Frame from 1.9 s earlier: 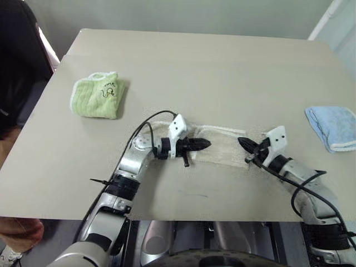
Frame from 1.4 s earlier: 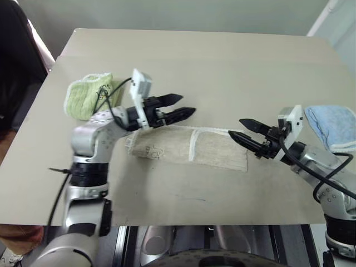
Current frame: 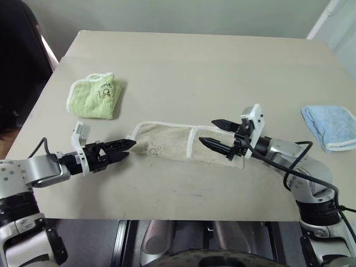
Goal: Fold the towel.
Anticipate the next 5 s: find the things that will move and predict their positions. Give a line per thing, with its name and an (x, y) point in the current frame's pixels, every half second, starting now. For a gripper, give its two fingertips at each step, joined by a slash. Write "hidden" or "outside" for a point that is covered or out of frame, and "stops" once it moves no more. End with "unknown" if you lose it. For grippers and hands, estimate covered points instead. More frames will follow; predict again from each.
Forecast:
beige towel: (187, 144) (189, 144) (186, 144) (199, 144) (211, 144) (216, 146) stops
left gripper: (130, 153)/(136, 142) (138, 150)/(146, 137) (142, 140)/(145, 139) (176, 143)/(178, 142) (210, 147)/(212, 146) (231, 152)/(233, 152) (238, 144)/(241, 143) (206, 111)/(210, 122) (197, 130)/(199, 131) (205, 135)/(206, 136) (213, 140)/(214, 141)
right gripper: (211, 121)/(199, 138) (215, 121)/(201, 137) (218, 121)/(204, 136) (235, 120)/(218, 134) (251, 120)/(232, 133) (262, 123)/(241, 133) (265, 120)/(244, 132) (253, 105)/(240, 113) (215, 115)/(214, 115) (221, 130)/(219, 131) (226, 145)/(225, 146)

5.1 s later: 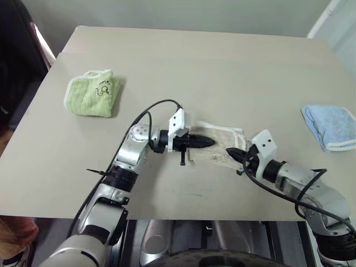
left gripper: (214, 141)/(215, 142) (212, 155)/(213, 156) (211, 129)/(213, 139) (212, 116)/(216, 133) (213, 119)/(216, 128) (214, 133)/(215, 134) (216, 144)/(217, 148) (212, 126)/(217, 143) (194, 130)/(198, 150) (190, 138)/(195, 159) (194, 140)/(201, 161)
right gripper: (227, 149)/(226, 150) (225, 149)/(224, 150) (231, 134)/(230, 134) (229, 126)/(228, 126) (228, 123)/(226, 124) (224, 127)/(223, 128) (222, 134)/(219, 137) (239, 118)/(225, 128) (245, 146)/(242, 144) (239, 146)/(236, 146) (229, 149)/(225, 148)

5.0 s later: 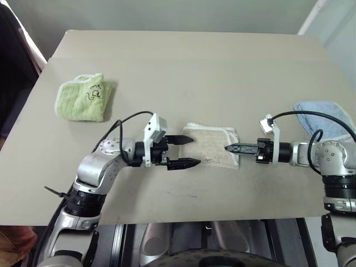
beige towel: (210, 146) (207, 147) (227, 127) (286, 107) (333, 97) (339, 114) (340, 122) stops
left gripper: (194, 140)/(201, 161) (196, 141)/(204, 162) (200, 136)/(206, 157) (206, 141)/(210, 161) (211, 144)/(216, 164) (210, 142)/(215, 162) (210, 142)/(215, 162) (209, 142)/(214, 162) (210, 141)/(215, 161) (209, 142)/(214, 161) (204, 125)/(210, 145)
right gripper: (229, 149)/(225, 148) (225, 154)/(223, 154) (240, 128)/(239, 127) (299, 112)/(297, 111) (345, 103)/(343, 102) (350, 122)/(349, 121) (353, 133)/(352, 131) (346, 145)/(344, 142) (344, 137)/(341, 130) outside (296, 120)/(278, 129)

